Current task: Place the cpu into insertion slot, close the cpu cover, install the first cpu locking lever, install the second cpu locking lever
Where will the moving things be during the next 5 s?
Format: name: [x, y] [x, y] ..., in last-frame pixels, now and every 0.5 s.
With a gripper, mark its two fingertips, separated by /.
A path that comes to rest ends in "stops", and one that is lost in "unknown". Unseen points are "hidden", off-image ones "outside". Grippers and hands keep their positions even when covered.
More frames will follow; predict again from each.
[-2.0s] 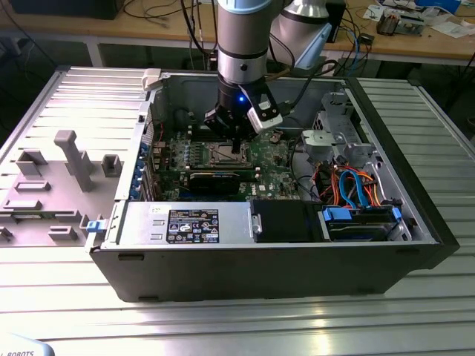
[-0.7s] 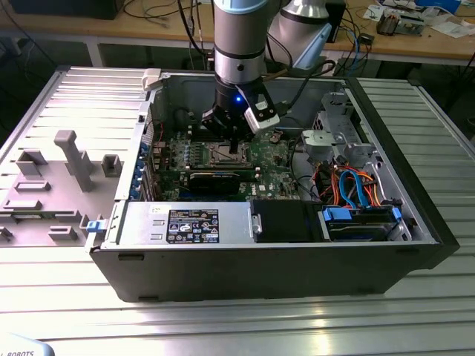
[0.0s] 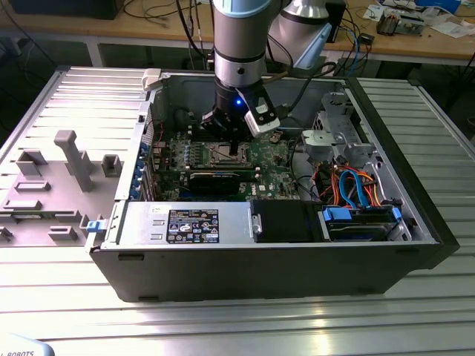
gripper: [234, 152]/[234, 152] [234, 152]/[234, 152] [234, 152]/[234, 152] [234, 151]/[233, 151] [229, 153]/[229, 153] [226, 155]/[226, 155] [226, 155]/[226, 155] stops

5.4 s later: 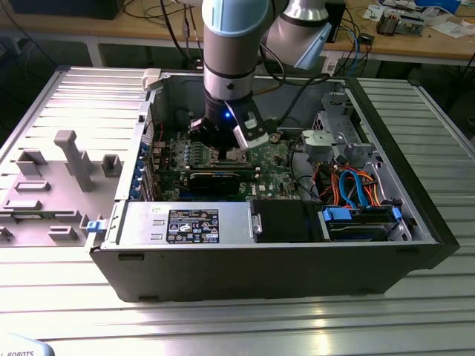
gripper: [223, 157]/[222, 157] [221, 157]/[221, 157] [219, 160]/[219, 160] [217, 161]/[216, 161] [216, 162]/[215, 162] [215, 163]/[215, 163] [212, 163]/[212, 163] stops

